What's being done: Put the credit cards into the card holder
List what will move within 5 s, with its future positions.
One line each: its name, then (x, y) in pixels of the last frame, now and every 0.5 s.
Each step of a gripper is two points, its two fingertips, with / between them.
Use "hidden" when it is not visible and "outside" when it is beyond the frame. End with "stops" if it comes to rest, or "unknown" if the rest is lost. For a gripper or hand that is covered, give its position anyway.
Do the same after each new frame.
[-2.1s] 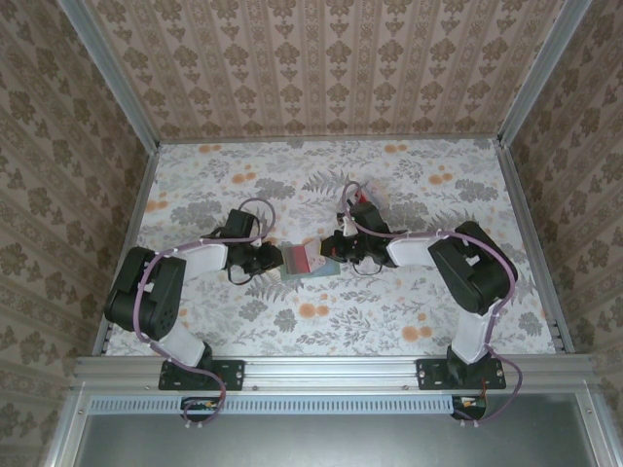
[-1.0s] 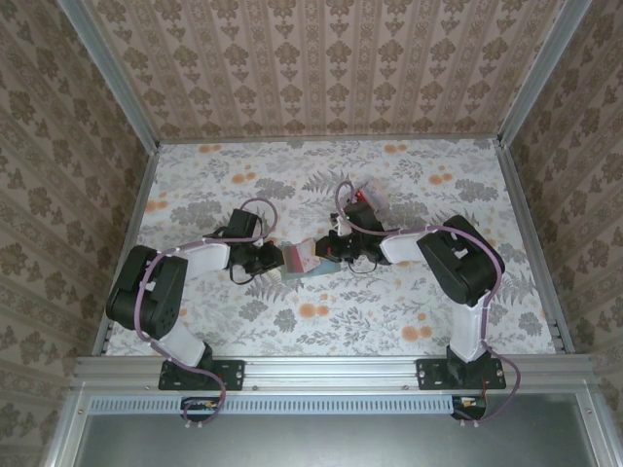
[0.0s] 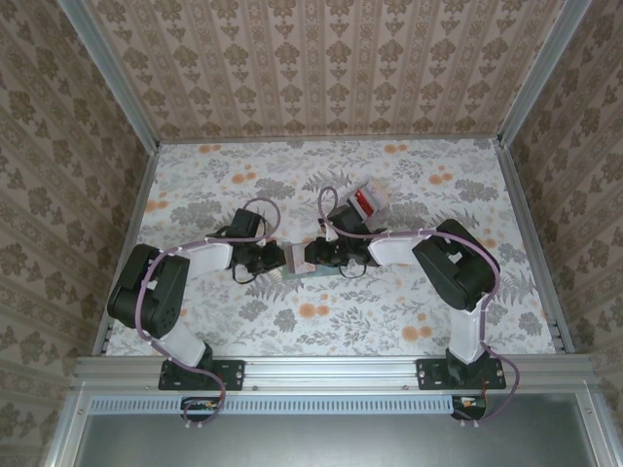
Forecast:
green card holder: (311, 259) (314, 260) (315, 260) (316, 260) (316, 261) (317, 259) (317, 256) (317, 254) (317, 254) (312, 251) (307, 247)
robot's left gripper: (280, 264)/(284, 263) (283, 265)/(286, 264) (283, 264)/(286, 263) (285, 264)/(288, 263) (285, 263)/(286, 263) (283, 262)/(283, 262) (288, 258)/(288, 258) (289, 250)/(289, 250) (289, 250)/(289, 250) (285, 248)/(285, 248) (283, 237)/(283, 237)
robot's right gripper: (305, 259)/(311, 260) (317, 259)/(325, 259) (317, 260)/(320, 260) (311, 261)/(314, 261) (322, 258)/(325, 258) (326, 255)/(330, 255) (299, 260)/(310, 258) (295, 260)/(309, 257) (295, 260)/(311, 257) (303, 256)/(318, 255) (317, 243)/(333, 244)

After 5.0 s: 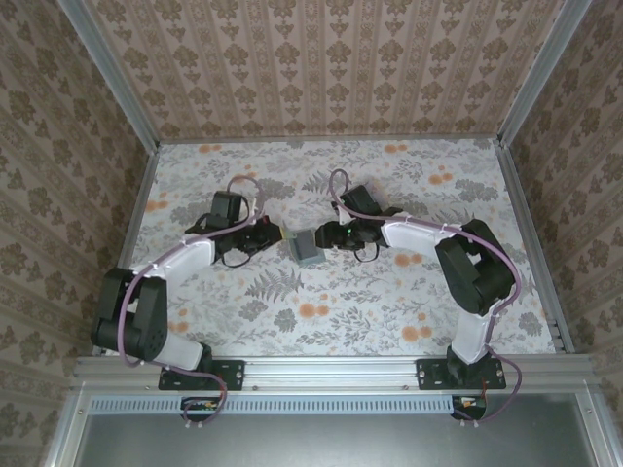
green card holder: (307, 247) (308, 243) (311, 243) (311, 244) (311, 244) (312, 244) (313, 244) (313, 240) (313, 237) (314, 236) (318, 242)
robot's left gripper: (283, 237)/(283, 237) (288, 230)/(289, 230) (290, 232)/(290, 232) (290, 234)/(290, 234) (290, 235)/(291, 234) (286, 237)/(296, 232) (295, 256)/(308, 252) (297, 256)/(312, 252) (304, 247)/(315, 242) (311, 240)/(321, 234) (310, 241)/(313, 239)
robot's right gripper: (317, 243)/(333, 244) (313, 241)/(327, 243) (296, 232)/(307, 237) (290, 225)/(298, 230) (298, 232)/(299, 232) (329, 230)/(329, 231) (334, 244)/(336, 244) (330, 245)/(332, 245) stops

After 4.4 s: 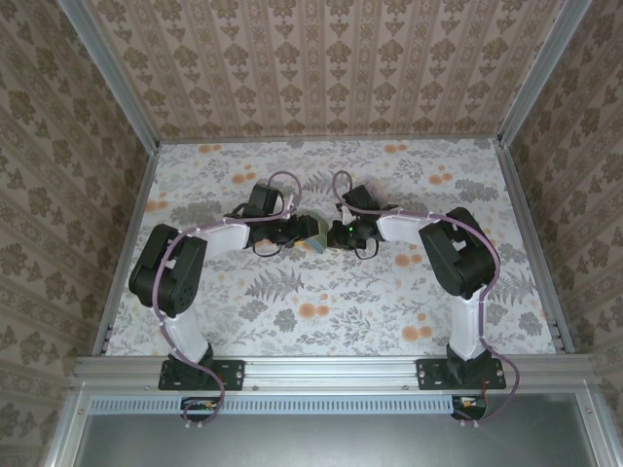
green card holder: (313, 234) (317, 241) (320, 247) (322, 253) (319, 255) (319, 256) (314, 254) (308, 248) stops
robot's left gripper: (310, 238)/(320, 233) (312, 240)/(315, 238) (294, 228)/(299, 228) (309, 248)/(313, 254) (296, 245)/(314, 259) (289, 276)/(297, 275) (294, 273)/(298, 270) (281, 245)/(285, 242) (283, 233)/(288, 231) (291, 245)/(298, 243) (293, 250)/(300, 248)
robot's right gripper: (328, 245)/(330, 245) (326, 245)/(329, 245) (328, 238)/(339, 240) (360, 225)/(372, 229) (358, 229)/(369, 233) (346, 254)/(353, 255) (337, 257)/(341, 257) (314, 267)/(319, 267) (331, 240)/(336, 241) (331, 237)/(339, 238) (326, 235)/(333, 235)

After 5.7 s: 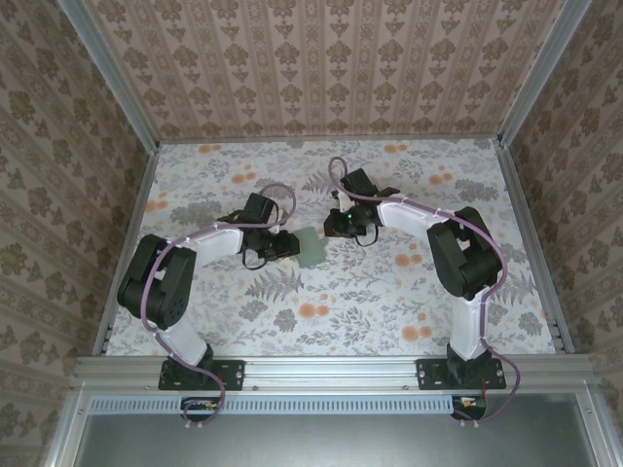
robot's right gripper: (326, 234)/(331, 234) (326, 236)/(327, 236) (311, 239)/(312, 239) (316, 245)/(316, 245) (318, 243)/(318, 243) (319, 240)/(319, 240) (316, 241)/(317, 241) stops

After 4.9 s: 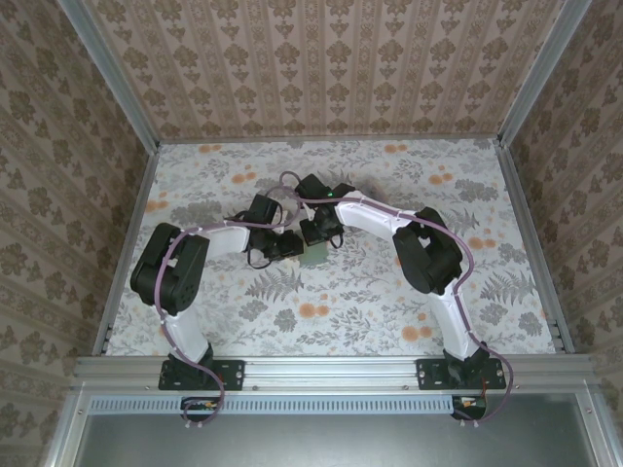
green card holder: (312, 246) (312, 247) (311, 247) (311, 248) (312, 251) (312, 253) (314, 254) (318, 257) stops
robot's left gripper: (297, 254)/(302, 252) (297, 254)/(300, 253) (282, 252)/(286, 250) (282, 251)/(286, 249) (294, 248)/(298, 247) (295, 248)/(300, 247) (295, 248)/(299, 246) (286, 242)/(290, 240) (298, 261)/(302, 260) (302, 262)/(306, 261) (303, 262)/(306, 260)
robot's right gripper: (314, 243)/(314, 243) (315, 245)/(315, 245) (312, 247)/(312, 247) (312, 247)/(313, 246) (315, 249)/(315, 249) (317, 252)/(317, 252) (316, 253)/(316, 252) (324, 253)/(324, 253) stops

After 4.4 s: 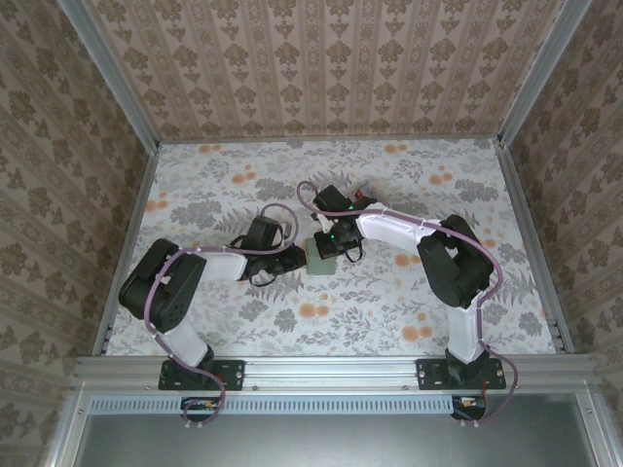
robot's left gripper: (302, 262)/(306, 261) (303, 262)/(306, 261) (304, 261)/(307, 260) (304, 261)/(308, 260) (304, 261)/(308, 260) (304, 261)/(308, 260) (287, 248)/(295, 245) (252, 220)/(266, 215) (184, 232)/(209, 212) (171, 242)/(204, 230) (182, 230)/(215, 226)
robot's right gripper: (324, 254)/(324, 254) (326, 252)/(326, 252) (324, 250)/(324, 250) (326, 250)/(326, 250) (324, 252)/(324, 252) (323, 253)/(323, 253) (318, 252)/(329, 247) (332, 214)/(352, 205) (429, 196)/(468, 203) (437, 215)/(473, 223) (424, 214)/(460, 218)

